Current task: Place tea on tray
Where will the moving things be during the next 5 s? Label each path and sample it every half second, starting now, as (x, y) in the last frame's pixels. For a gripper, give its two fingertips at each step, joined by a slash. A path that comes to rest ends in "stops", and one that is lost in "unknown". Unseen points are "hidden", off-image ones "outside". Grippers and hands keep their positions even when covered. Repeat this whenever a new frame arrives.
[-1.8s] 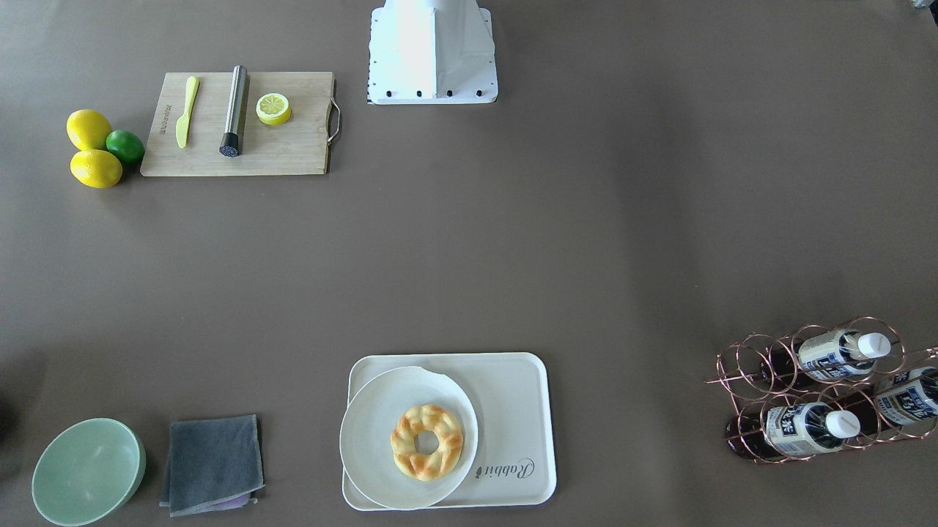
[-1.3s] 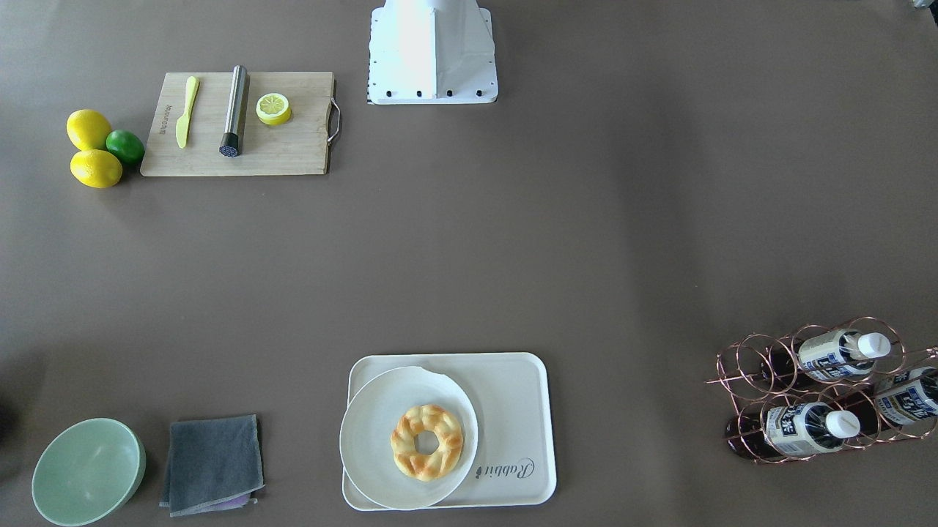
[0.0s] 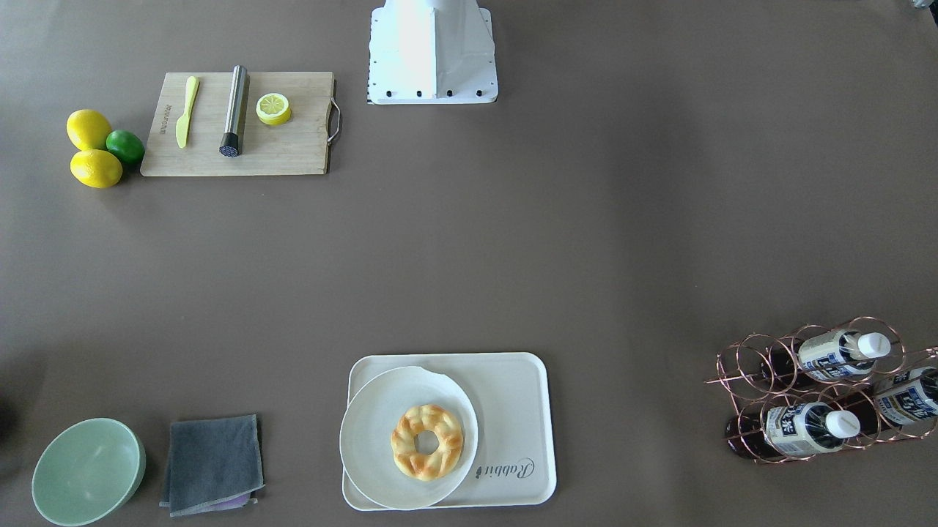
robot's left gripper: outside outside outside outside outside outside/(890, 226) (896, 282)/(837, 276) (884, 332)/(828, 329) (884, 346)/(834, 343) (878, 346)/(848, 343) (881, 343)/(856, 341)

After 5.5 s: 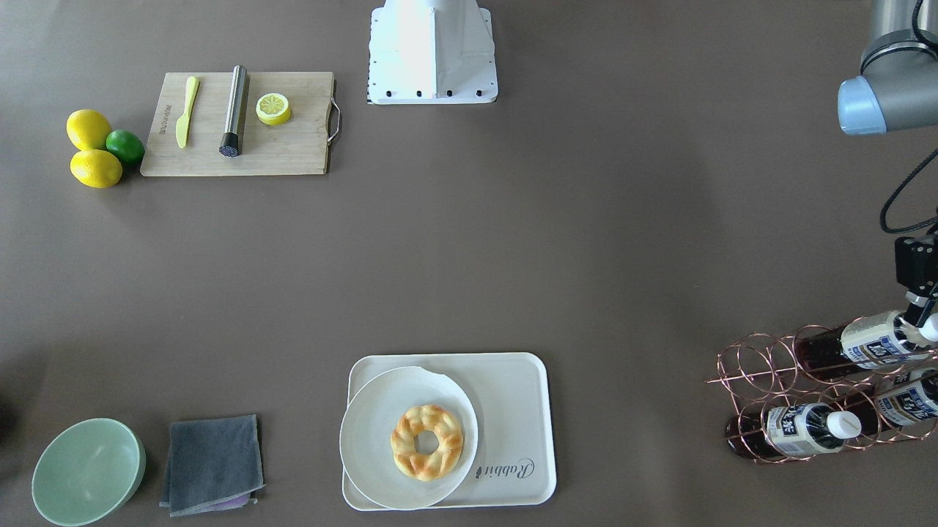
dark tea bottle with white cap: (865, 344) (848, 304) (762, 266) (650, 237) (497, 224) (468, 222) (451, 218) (440, 213) stops
robot's left gripper: (936, 329)/(910, 326) outside outside/(912, 229) (693, 194)/(669, 179) (525, 190)/(505, 176) (479, 188)/(460, 177) (458, 182)/(441, 172) (445, 176)/(429, 166) (442, 175)/(426, 165) (457, 174)/(414, 148) (489, 169)/(437, 137)

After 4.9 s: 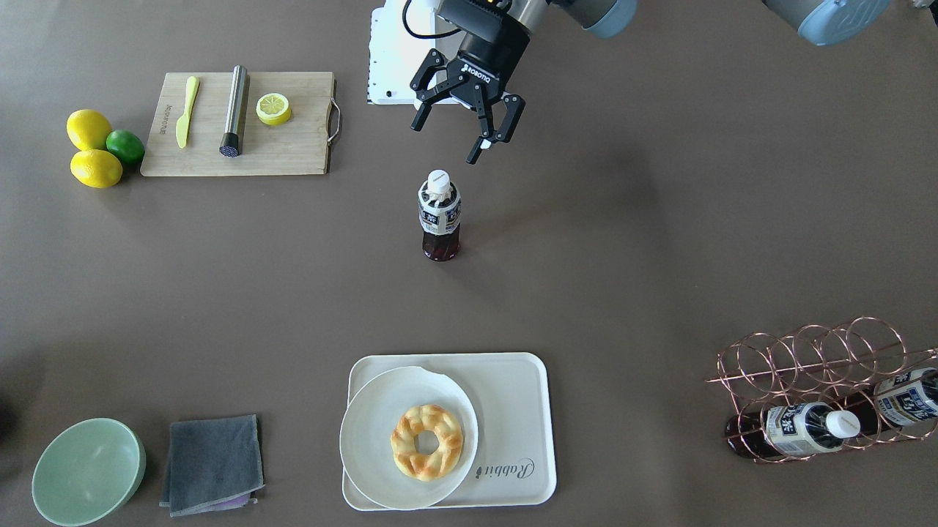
robot's left gripper: (469, 161)/(420, 130) (621, 212)/(565, 179) (756, 218)/(698, 186) (886, 223)/(822, 199) outside/(933, 202) outside stops
robot's right gripper: outside outside outside (54, 208)/outside (278, 179)/(216, 215) (405, 132)/(350, 166) (451, 126)/(399, 155) (454, 151)/(401, 175) (467, 163)/(415, 185) (462, 175)/(416, 194) (461, 177)/(417, 195)

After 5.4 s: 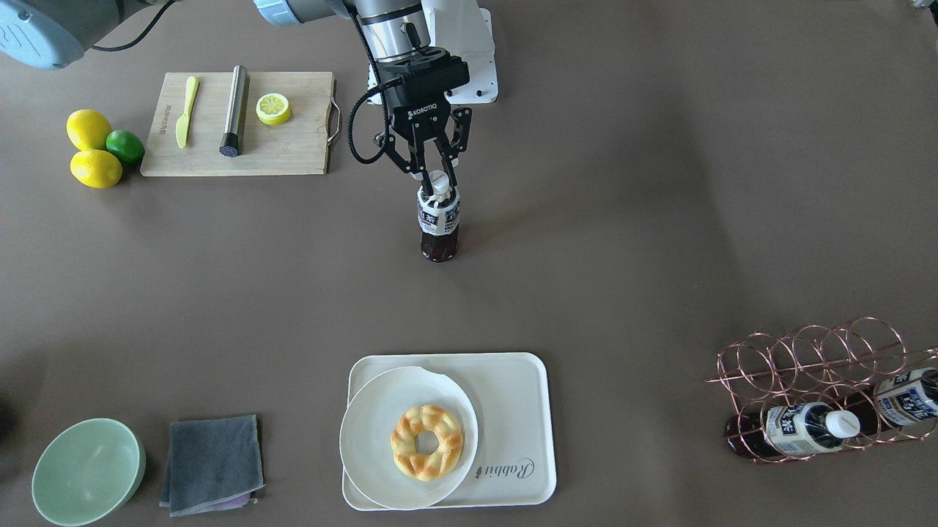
dark tea bottle with white cap: (438, 218) (466, 251) (493, 285) (518, 319) (519, 356) (520, 385) (517, 391) (514, 397) stops
robot's right gripper: (454, 184)/(430, 193) (466, 178)/(445, 186) (492, 209)/(467, 218) (537, 288)/(509, 295) (549, 341)/(521, 346) (542, 375)/(515, 380) (530, 395)/(505, 400) (531, 393)/(505, 399) (570, 369)/(500, 384) (559, 326)/(477, 346) (310, 252)/(227, 266)

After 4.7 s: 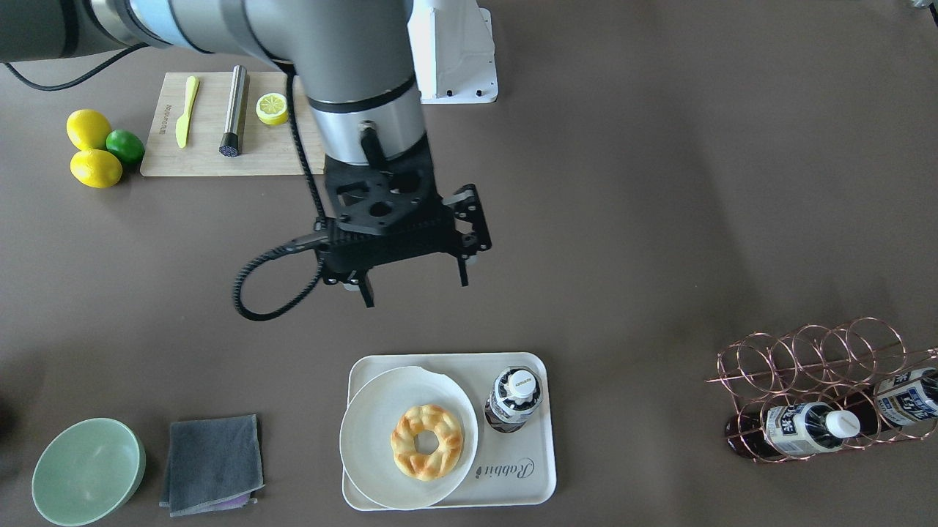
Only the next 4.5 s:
robot's right gripper: (463, 285)/(379, 304) (190, 238)/(109, 245) outside outside outside stops

